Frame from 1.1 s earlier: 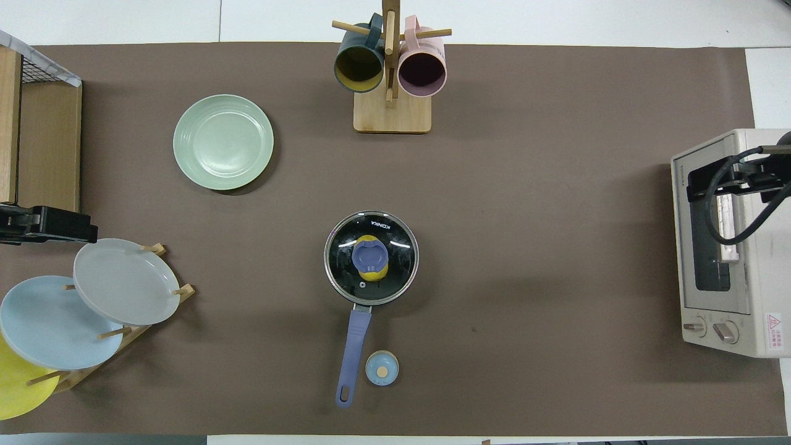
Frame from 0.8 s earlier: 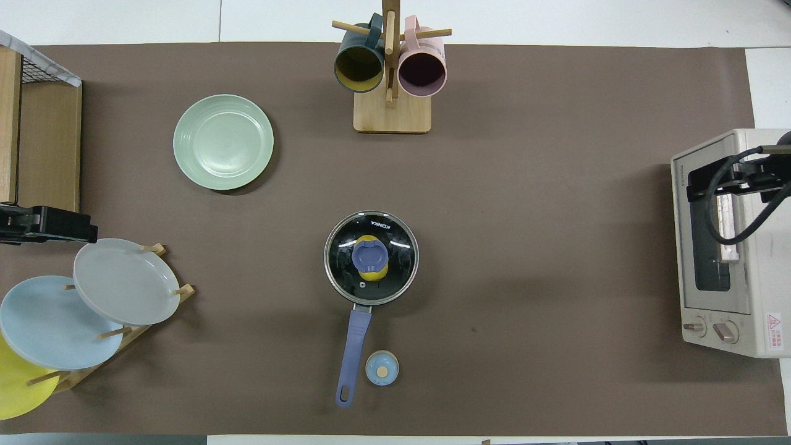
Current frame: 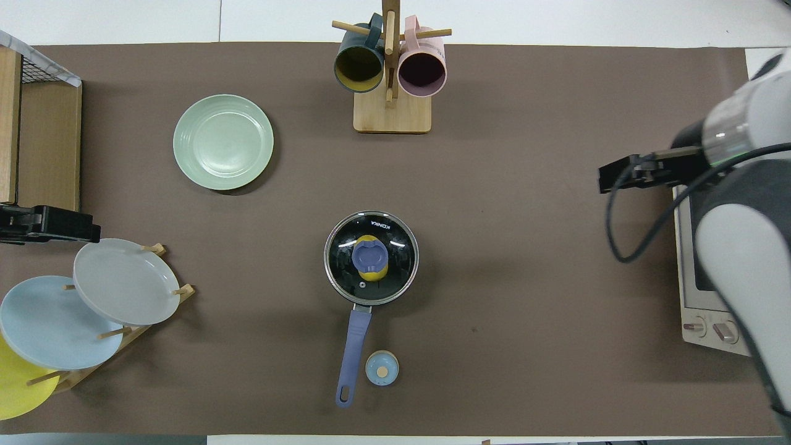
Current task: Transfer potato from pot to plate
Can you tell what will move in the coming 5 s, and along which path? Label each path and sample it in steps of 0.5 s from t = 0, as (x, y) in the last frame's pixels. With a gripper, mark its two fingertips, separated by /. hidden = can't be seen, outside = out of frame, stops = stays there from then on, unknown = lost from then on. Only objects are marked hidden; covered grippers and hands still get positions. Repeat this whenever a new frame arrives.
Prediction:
glass lid with blue knob: (371, 257) (371, 257) (371, 257) (371, 257) (384, 247) (405, 231) (525, 184) (550, 205) (557, 209) stops
robot's left gripper: (92, 232)/(21, 234) (92, 228)/(21, 231) (94, 225)/(23, 227) (98, 219)/(27, 221) (119, 227)/(51, 227) (139, 232)/(71, 232) (278, 236)/(217, 242) (385, 247)/(337, 252) (387, 254)/(341, 259) (387, 255)/(343, 262) (380, 256)/(353, 260)
robot's right gripper: (615, 182)/(553, 187) (432, 211)/(377, 211) (400, 240)/(349, 243) (392, 249)/(343, 254) (388, 249)/(357, 253) (411, 223)/(380, 227) (533, 173)/(502, 179) (562, 195)/(534, 198) (581, 200)/(547, 204) (626, 178)/(574, 186) (717, 182)/(649, 191)

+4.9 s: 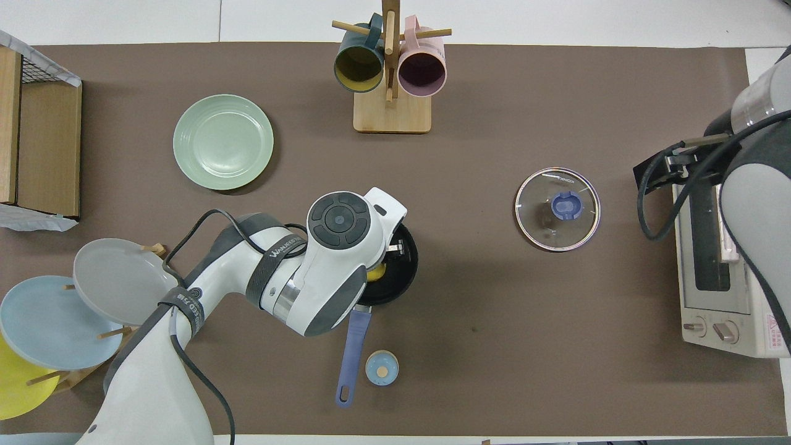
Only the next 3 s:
yellow potato: (370, 257) (366, 251) (260, 174) (208, 132) (226, 140) stops
robot's left gripper: (380, 256)/(353, 260) (368, 240)/(339, 245) (232, 140)/(200, 148) (226, 123)/(200, 127) (233, 136)/(205, 139) (187, 116)/(135, 123) (98, 156)/(28, 167)
robot's right gripper: (710, 178)/(643, 187) (736, 189)/(668, 194) (740, 207)/(671, 212) (741, 198)/(672, 203) (745, 196)/(675, 201) (753, 196)/(683, 200) (754, 196)/(684, 200)

